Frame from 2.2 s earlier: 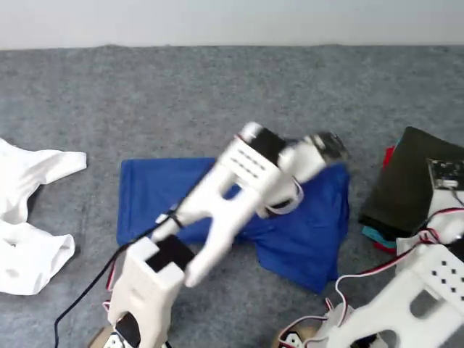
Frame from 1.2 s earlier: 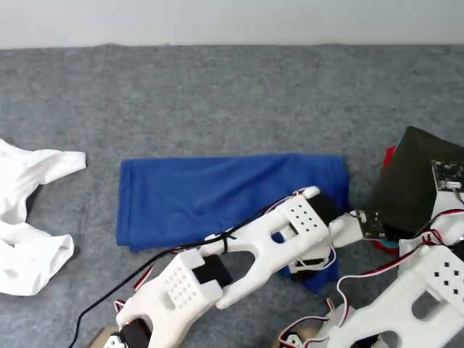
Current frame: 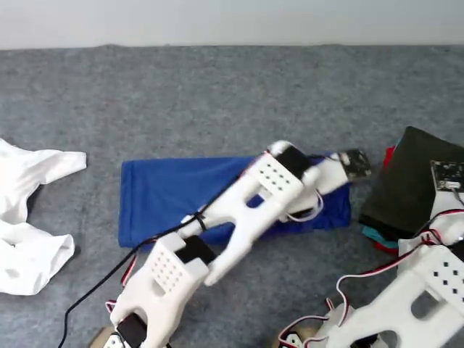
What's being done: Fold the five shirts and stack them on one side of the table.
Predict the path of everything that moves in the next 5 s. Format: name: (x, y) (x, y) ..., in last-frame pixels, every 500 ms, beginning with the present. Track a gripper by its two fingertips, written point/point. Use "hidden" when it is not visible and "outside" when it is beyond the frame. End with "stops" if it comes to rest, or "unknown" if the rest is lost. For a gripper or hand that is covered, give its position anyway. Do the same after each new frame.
left gripper: (289, 208)/(284, 204) (273, 194)/(267, 190) (285, 188)/(279, 184) (299, 196)/(293, 192) (289, 190)/(284, 186) (276, 201)/(270, 197) (257, 216)/(251, 212) (202, 202)/(186, 200) (147, 187)/(122, 189) (134, 205)/(109, 203) (139, 209)/(117, 206)

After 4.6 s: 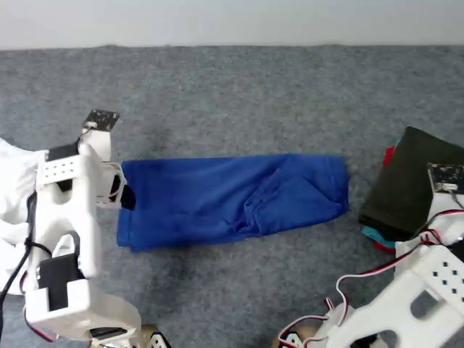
blue shirt: (230, 198) (230, 198) (230, 198) (216, 194) (218, 194) (238, 193) (259, 192) (270, 193) (268, 194) (268, 194) (268, 197)
left gripper: (133, 210)/(109, 207) (141, 209)/(120, 206) (140, 207)/(131, 205) (119, 189)/(112, 189) (133, 181)/(127, 179) (191, 180)/(186, 178) (250, 180)/(245, 177) (297, 186)/(290, 181) (275, 176)/(266, 172) (250, 188)/(243, 188) (256, 205)/(250, 204)

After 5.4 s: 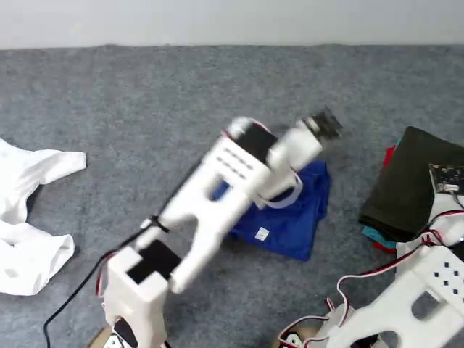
blue shirt: (268, 202) (268, 202) (268, 202) (267, 203) (267, 204) (267, 204) (267, 204) (267, 204) (267, 204) (267, 200) (269, 191)
left gripper: (265, 205)/(259, 204) (244, 194)/(237, 194) (279, 254)/(272, 253) (269, 254)/(263, 252) (253, 240)/(246, 239) (199, 186)/(189, 186) (115, 173)/(106, 171) (90, 181)/(82, 181) (81, 190)/(74, 190) stops
right gripper: (407, 268)/(416, 270) (407, 268)/(416, 270) (407, 268)/(416, 270) (407, 268)/(416, 270) (404, 266)/(413, 268) (375, 248)/(385, 250) (320, 208)/(333, 206) (311, 191)/(328, 190) (310, 184)/(324, 183) (315, 175)/(322, 174) (317, 159)/(323, 157)

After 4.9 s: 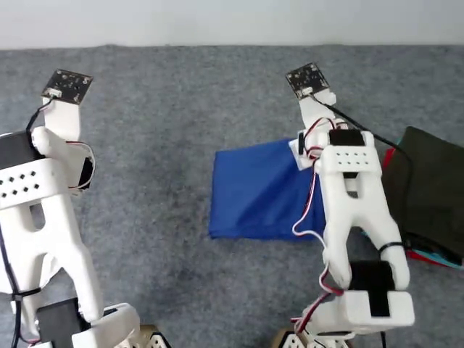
right gripper: (316, 159)/(323, 157) (319, 164)/(326, 162) (312, 187)/(321, 184) (311, 191)/(321, 189) (317, 175)/(326, 172) (317, 163)/(325, 161) (310, 181)/(320, 179) (300, 204)/(312, 202) (303, 215)/(315, 211) (312, 216)/(322, 213) (301, 200)/(323, 197)

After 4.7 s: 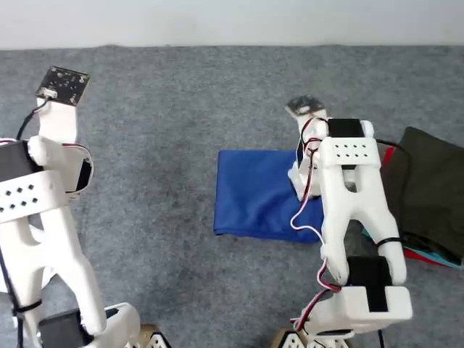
blue shirt: (272, 195) (272, 195) (265, 194) (279, 191) (288, 182) (290, 178) (290, 178) (290, 178) (291, 176) (293, 174) (316, 168)
right gripper: (307, 199)/(322, 195) (298, 200)/(324, 199) (297, 196)/(309, 194) (313, 179)/(318, 175) (319, 159)/(326, 153) (311, 150)/(328, 146) (295, 153)/(324, 158) (289, 169)/(321, 175) (295, 183)/(315, 187) (307, 182)/(317, 184) (332, 176)/(339, 177)

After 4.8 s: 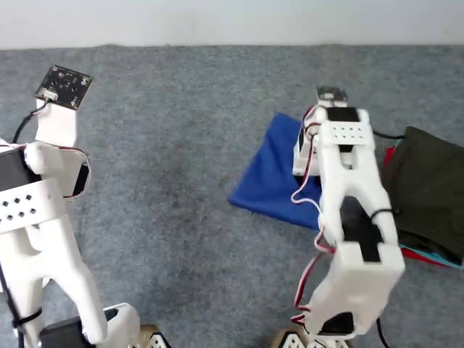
blue shirt: (295, 174) (348, 159) (395, 162) (419, 182) (421, 190) stops
white shirt: (22, 217) (22, 217) (22, 217) (22, 217) (22, 217) (22, 217) (22, 217) (22, 217) (29, 211) (63, 186) (162, 174)
left gripper: (76, 198)/(69, 198) (76, 198)/(69, 198) (76, 198)/(69, 198) (76, 198)/(69, 198) (76, 198)/(68, 198) (70, 210)/(62, 209) (51, 260)/(29, 254) (78, 246)/(52, 240) (77, 232)/(70, 229) (106, 171)/(99, 168) (171, 118)/(164, 113)
right gripper: (314, 181)/(321, 182) (360, 168)/(367, 169) (406, 173)/(414, 175) (440, 195)/(449, 198) (443, 197)/(456, 203) (407, 220)/(423, 223) (404, 236)/(420, 240) (405, 253)/(418, 257) (400, 259)/(412, 263) stops

